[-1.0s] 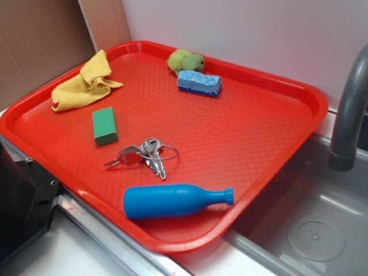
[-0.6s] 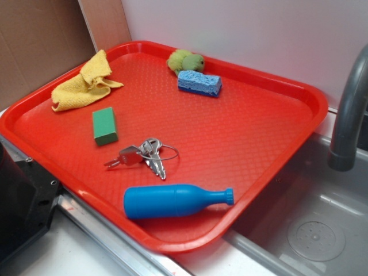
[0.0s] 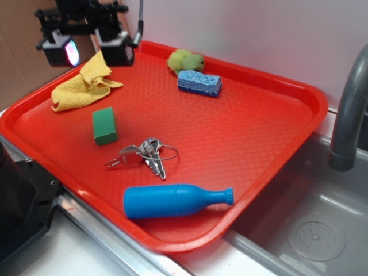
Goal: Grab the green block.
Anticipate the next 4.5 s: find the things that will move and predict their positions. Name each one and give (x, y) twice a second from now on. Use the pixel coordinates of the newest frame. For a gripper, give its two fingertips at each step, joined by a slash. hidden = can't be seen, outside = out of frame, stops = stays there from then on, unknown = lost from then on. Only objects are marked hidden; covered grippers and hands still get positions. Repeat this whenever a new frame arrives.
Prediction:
green block: (105, 126) (105, 126) (105, 126) (105, 126) (105, 126) (105, 126) (112, 123) (121, 119) (130, 114) (93, 66)
robot's right gripper: (78, 70)/(121, 67) (71, 128)/(115, 121) (54, 133)/(98, 128) (51, 132)/(95, 128) (64, 136)/(108, 136) (65, 136)/(108, 136) (72, 128)/(116, 124) (106, 132)/(148, 125) (119, 122)/(149, 121) (93, 70)/(123, 73)

